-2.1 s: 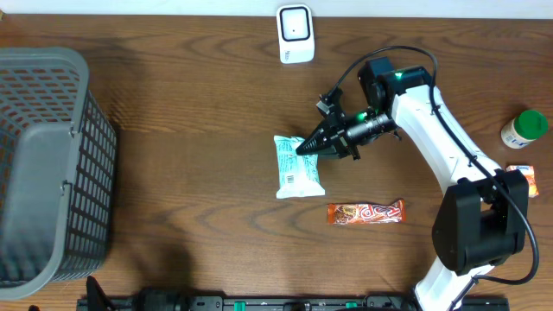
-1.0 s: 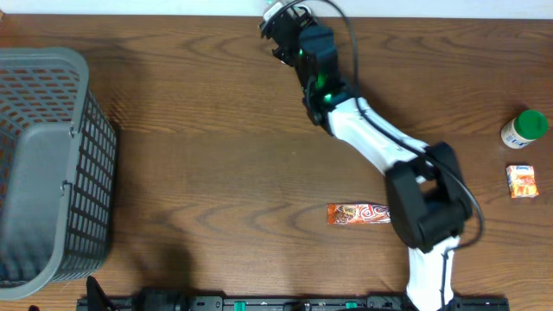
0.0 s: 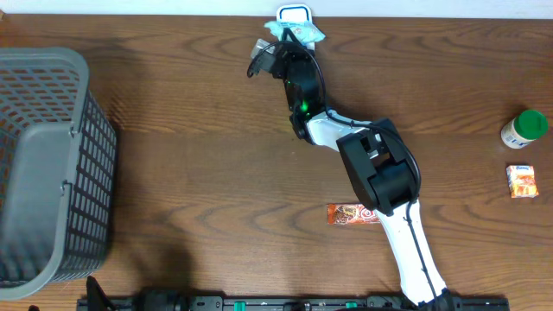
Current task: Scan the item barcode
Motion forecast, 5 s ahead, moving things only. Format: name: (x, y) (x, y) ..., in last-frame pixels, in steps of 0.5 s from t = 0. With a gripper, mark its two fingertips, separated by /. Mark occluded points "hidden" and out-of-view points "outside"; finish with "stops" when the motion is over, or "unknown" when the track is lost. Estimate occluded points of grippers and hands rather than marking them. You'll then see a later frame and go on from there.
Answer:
light teal wipes packet: (295, 33) (333, 38) (407, 103) (480, 153) (551, 180) stops
red candy bar: (365, 213) (365, 213) (365, 213) (365, 213) (365, 213) (365, 213) (365, 213) (365, 213) (363, 212) (352, 195) (332, 162)
robot's right gripper: (285, 27)/(285, 27) (320, 23)/(320, 23) (374, 112)/(374, 112) (531, 123)/(531, 123) outside outside (393, 145)/(429, 173) (361, 207)/(393, 235) (384, 215)/(395, 227) (355, 144)/(355, 144) (331, 142)/(331, 141)

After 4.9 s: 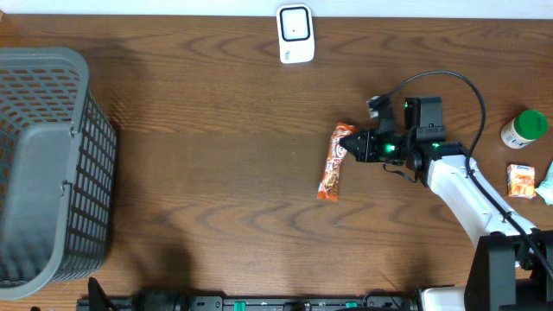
red candy bar: (335, 162) (319, 162) (308, 146) (303, 148) (299, 156) (294, 162) (287, 164) (286, 167) (294, 169) (308, 179) (308, 179)
robot's right gripper: (339, 139)/(339, 139) (319, 144)/(319, 144) (308, 133)/(308, 133) (306, 131)/(306, 131) (306, 133)/(306, 133) (284, 161)/(284, 161) (275, 165)/(275, 165) (285, 163)/(285, 162) (302, 164)/(299, 149) (338, 156)/(340, 125) (304, 149)/(303, 144)

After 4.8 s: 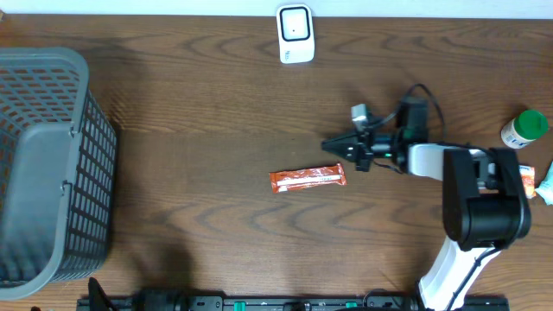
red candy bar: (308, 179) (308, 179) (308, 179) (314, 174) (317, 168) (314, 162) (314, 162) (316, 168) (327, 190) (343, 192) (343, 192)
robot's right gripper: (317, 144)/(317, 143) (294, 159)/(294, 159) (291, 164)/(291, 164) (303, 182)/(303, 182) (304, 163)/(304, 163) (315, 151)/(315, 151) (303, 144)/(303, 144) (291, 137)/(291, 137) (312, 211)/(312, 211) (309, 196)/(347, 183) (325, 213)/(364, 212)

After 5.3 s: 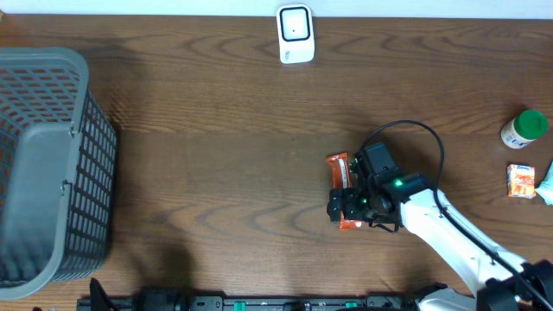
red candy bar: (343, 192) (342, 182) (352, 171) (368, 159) (372, 144) (347, 130) (327, 158) (325, 183) (325, 183) (323, 185) (321, 187)
robot's right gripper: (328, 209)/(367, 212) (344, 199)/(344, 199) (364, 172)/(364, 172) (380, 174)/(380, 174) (382, 179)/(382, 179) (360, 119)/(360, 119) (329, 195)/(329, 195) (306, 187)/(317, 184) (325, 172)/(325, 172) (329, 160)/(329, 160) (320, 169)/(320, 169)

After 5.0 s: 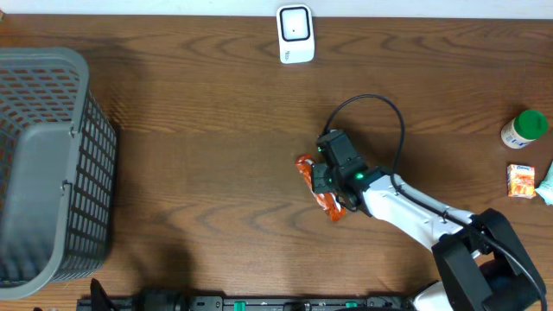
red candy bar: (321, 187) (314, 196) (313, 197) (312, 198) (312, 198) (312, 198) (311, 198) (310, 198) (292, 202) (295, 165) (305, 102)
robot's right gripper: (319, 171)/(319, 171) (312, 187)/(319, 186) (301, 174)/(338, 185) (306, 172)/(312, 207) (305, 196)/(311, 233) (328, 194)/(331, 232) (326, 190)/(328, 230) (320, 194)/(324, 233) (315, 209)/(315, 209) (317, 145)/(317, 145) (328, 69)/(328, 69)

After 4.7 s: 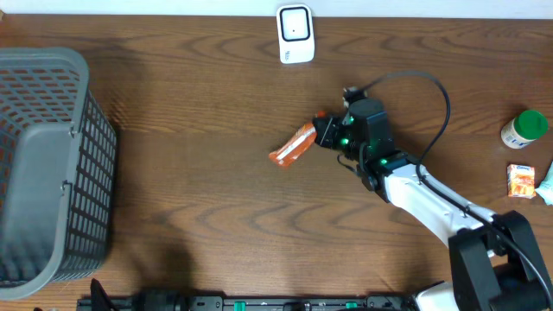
red candy bar: (299, 141) (309, 76) (317, 21) hidden (295, 32) hidden (425, 99) (501, 145) (501, 154) (494, 153) (492, 152)
robot's right gripper: (314, 114)/(315, 114) (340, 42)/(341, 42) outside outside (266, 40)/(266, 40) (294, 62)/(295, 62) (438, 64)/(438, 64) (518, 118)/(518, 118) (510, 129)/(534, 136) (546, 47)/outside outside

